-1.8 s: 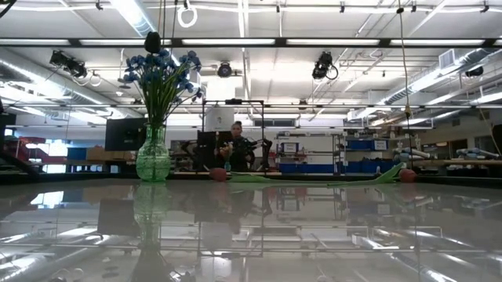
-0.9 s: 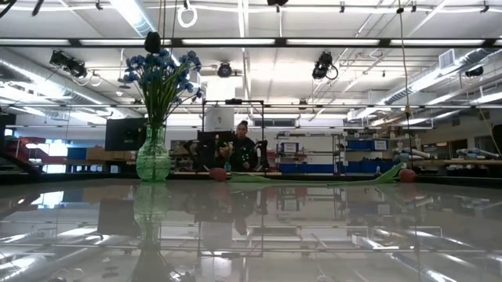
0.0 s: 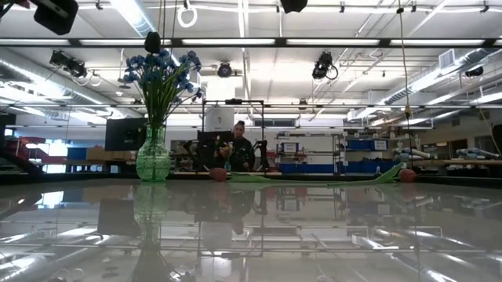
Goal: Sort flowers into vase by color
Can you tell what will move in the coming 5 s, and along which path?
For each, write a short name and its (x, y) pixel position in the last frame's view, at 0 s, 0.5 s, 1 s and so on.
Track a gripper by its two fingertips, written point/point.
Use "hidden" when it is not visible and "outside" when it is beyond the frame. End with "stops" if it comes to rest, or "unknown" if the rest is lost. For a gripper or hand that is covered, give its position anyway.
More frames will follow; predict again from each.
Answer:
pink tulip with green stem: (380, 176) (380, 176) (380, 176) (380, 176) (380, 176) (380, 176) (381, 176) (382, 177) (383, 177) (349, 153) (276, 61)
robot's left gripper: outside outside outside outside outside (22, 23)/outside (56, 31)/(54, 17) (57, 31)/(56, 17) (66, 31)/(64, 19) (62, 26)/(60, 12) outside
robot's right gripper: outside outside outside outside outside/(240, 14) (287, 89)/(299, 95) (350, 157)/(364, 159) (374, 177)/(388, 179) (385, 184)/(387, 184) (341, 163)/(341, 164) (269, 50)/(269, 51)

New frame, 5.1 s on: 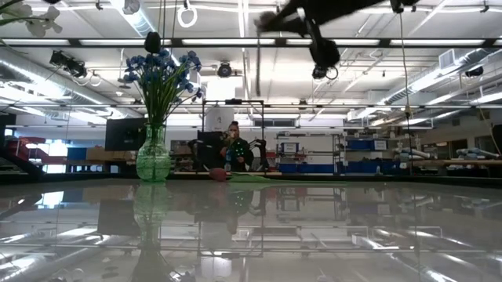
robot's right gripper: (260, 30)/(260, 30) outside outside outside outside outside outside outside outside outside outside

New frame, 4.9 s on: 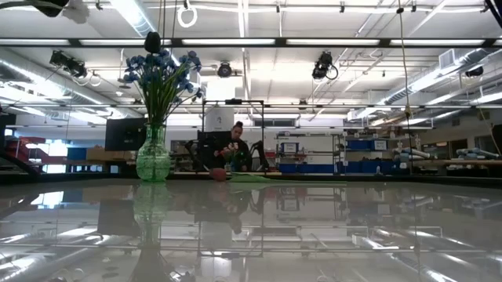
pink tulip with green stem: (260, 179) (260, 179) (260, 179) (260, 179) (260, 179) (260, 179) (260, 179) (261, 179) (262, 161) (246, 74) (237, 21)
robot's left gripper: outside outside outside outside outside (55, 4)/outside (70, 10)/outside (80, 11)/outside (85, 9)/outside outside outside
robot's right gripper: outside outside outside outside outside (231, 83)/(240, 87) (266, 157)/(271, 158) (289, 184)/(292, 185) (294, 179)/(294, 179) (286, 73)/(286, 73) outside

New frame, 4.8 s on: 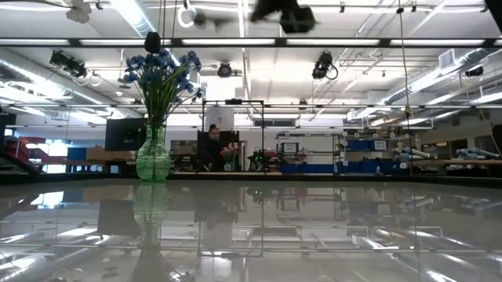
robot's right gripper: (253, 18)/(253, 18) outside outside outside outside (236, 18)/(244, 26) (237, 19)/(246, 28) (239, 21)/(248, 29) (236, 15)/(246, 25) stops

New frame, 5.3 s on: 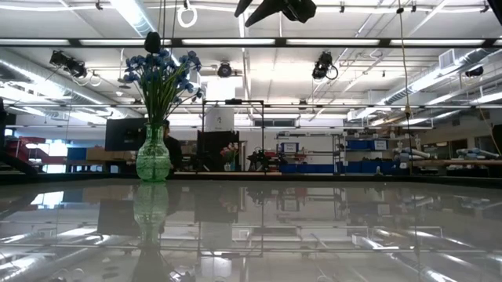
red glass vase: hidden hidden hidden hidden hidden hidden (13, 135) (31, 136) (50, 138) (59, 139) (60, 139)
robot's right gripper: (236, 15)/(245, 25) (235, 14)/(244, 24) (239, 14)/(248, 24) (245, 18)/(254, 27) (246, 18)/(255, 28) (249, 20)/(258, 30) (249, 20)/(258, 30) (249, 18)/(257, 28) (248, 17)/(257, 27) (248, 10)/(257, 21) (248, 6)/(257, 18)

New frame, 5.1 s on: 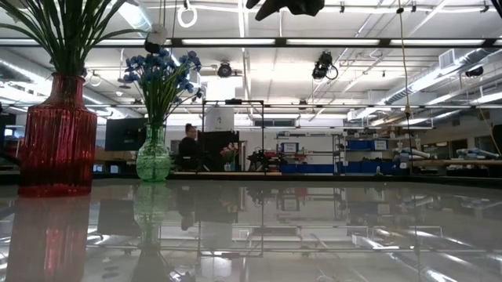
robot's left gripper: outside outside outside outside outside outside outside outside (82, 12)/(82, 12) (94, 6)/(94, 6) (114, 41)/(114, 41)
robot's right gripper: (248, 7)/(257, 19) (249, 7)/(258, 19) (249, 7)/(257, 19) (248, 6)/(256, 18) (248, 5)/(256, 17) outside outside outside outside (340, 10)/(340, 10) (344, 9)/(344, 9)

